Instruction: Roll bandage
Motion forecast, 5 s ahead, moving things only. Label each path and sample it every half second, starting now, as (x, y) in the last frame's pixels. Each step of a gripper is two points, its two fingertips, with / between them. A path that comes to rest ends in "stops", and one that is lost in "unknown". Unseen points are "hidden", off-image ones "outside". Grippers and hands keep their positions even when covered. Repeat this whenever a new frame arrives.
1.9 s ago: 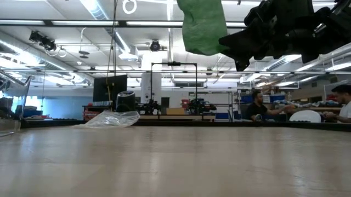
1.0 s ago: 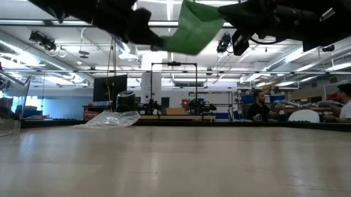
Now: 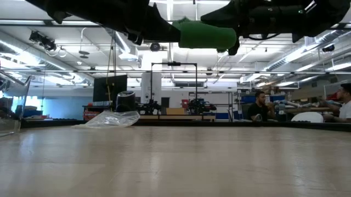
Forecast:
green bandage: (206, 35) (205, 25) (204, 16) (202, 11) (204, 9) (204, 13) (204, 14) (202, 14) (195, 27) (201, 22) (207, 16)
robot's left gripper: (186, 38)/(186, 38) (186, 28)/(187, 28) outside outside outside (187, 0)/(187, 0) outside (185, 4)/(185, 4) (174, 34)/(174, 34) (184, 19)/(184, 19) (188, 6)/(188, 6)
robot's right gripper: (201, 19)/(201, 26) (200, 24)/(201, 35) (219, 35)/(216, 45) (223, 20)/(217, 35) (228, 30)/(224, 44) (222, 20)/(218, 37) (205, 31)/(204, 40) (207, 27)/(207, 28) (212, 20)/(212, 20) (211, 32)/(210, 33) (216, 24)/(213, 38)

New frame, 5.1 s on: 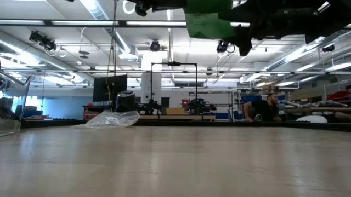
green bandage: (209, 14) (208, 4) (207, 28) (210, 12) (216, 3) (213, 1) (210, 1) (209, 3) (209, 3) (209, 3) (209, 9)
robot's left gripper: (190, 3)/(190, 3) (193, 3)/(193, 3) (191, 16)/(191, 16) (190, 11)/(190, 11) outside (194, 0)/(194, 0) (194, 4)/(195, 4) (192, 3)/(192, 3) outside outside (185, 11)/(186, 11)
robot's right gripper: (219, 16)/(214, 32) (222, 7)/(219, 14) outside (231, 3)/(227, 10) (224, 34)/(223, 34) (214, 11)/(214, 11) outside (217, 16)/(214, 21) (233, 4)/(225, 21) (225, 9)/(222, 14) outside

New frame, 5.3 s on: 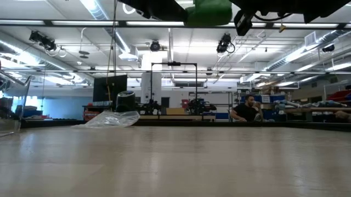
green bandage: (208, 12) (210, 14) (209, 15) (211, 18) (216, 19) (218, 21) (219, 26) (222, 20) (225, 16) (227, 11) (227, 12)
robot's left gripper: (190, 19)/(190, 19) (195, 15)/(195, 15) (200, 10)/(200, 9) (200, 11)/(200, 11) (199, 15)/(199, 15) (202, 18)/(202, 18) (200, 25)/(200, 25) (202, 12)/(202, 12) (202, 14)/(202, 13) (204, 6)/(204, 6) (203, 11)/(203, 11)
robot's right gripper: outside outside/(215, 6) outside/(215, 10) outside/(216, 14) outside/(220, 2) outside (208, 10)/(208, 10) (212, 11)/(212, 11) outside (214, 15)/(214, 15) (219, 2)/(218, 4)

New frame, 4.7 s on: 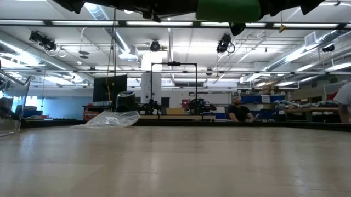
green bandage: (228, 9) (226, 14) (224, 21) (222, 29) (211, 73) (203, 106) (200, 121) (196, 123) stops
robot's left gripper: (203, 7)/(203, 7) (202, 12)/(202, 12) (202, 13)/(202, 13) (200, 20)/(200, 20) (187, 69)/(187, 69) (196, 108)/(196, 108) (177, 121)/(178, 122) (166, 117)/(168, 119) (126, 114)/(125, 119) (111, 102)/(110, 106) (97, 112)/(96, 118)
robot's right gripper: (214, 13)/(213, 14) (225, 6)/(225, 7) (229, 22)/(229, 22) (227, 19)/(227, 19) (233, 47)/(233, 47) (235, 57)/(235, 57) (235, 57)/(235, 57) (237, 59)/(236, 59) (239, 60)/(239, 60) (230, 73)/(229, 74) (226, 78)/(225, 79)

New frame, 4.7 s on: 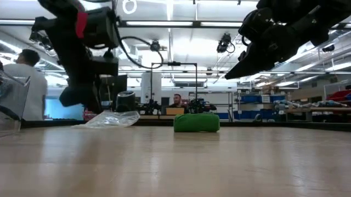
clear plastic bag: (109, 120) (109, 120) (109, 120) (111, 120) (119, 119) (166, 97) (179, 83) (190, 77) (197, 74) (196, 74) (194, 78)
robot's left gripper: (100, 108)/(98, 113) (98, 116)/(97, 122) (99, 119)/(99, 124) (111, 129)/(111, 130) (124, 116)/(124, 116) (164, 77)/(164, 77) (175, 55)/(175, 55) (180, 50)/(180, 50) (190, 39)/(190, 39) (181, 48)/(181, 48) (191, 60)/(191, 60)
robot's right gripper: (227, 77)/(226, 77) (226, 77)/(225, 78) (225, 76)/(224, 77) (223, 76)/(223, 76) (223, 75)/(222, 76) (217, 65)/(214, 65) (208, 42)/(206, 43) (207, 40)/(207, 41) (207, 41)/(207, 41) (214, 42)/(213, 43) (203, 40)/(203, 40)

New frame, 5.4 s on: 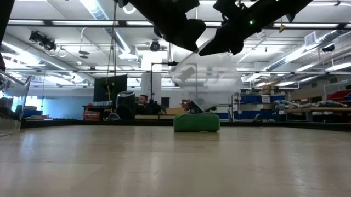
clear plastic bag: (206, 76) (201, 80) (193, 73) (197, 76) (212, 78) (218, 75) (218, 73) (214, 61) (211, 39) (209, 28) (206, 31)
robot's left gripper: (197, 51)/(197, 51) (192, 57)/(192, 57) (193, 56)/(193, 56) (190, 57)/(190, 57) (203, 54)/(203, 54) (206, 48)/(206, 48) (193, 23)/(195, 23) (177, 4)/outside (170, 9)/(171, 2) (171, 6)/(172, 1) (177, 2)/outside
robot's right gripper: (200, 53)/(200, 53) (198, 45)/(198, 45) (204, 57)/(204, 57) (213, 46)/(213, 45) (235, 34)/(233, 34) (230, 38)/(229, 38) (229, 37)/(229, 37) (232, 27)/(232, 27) outside outside outside

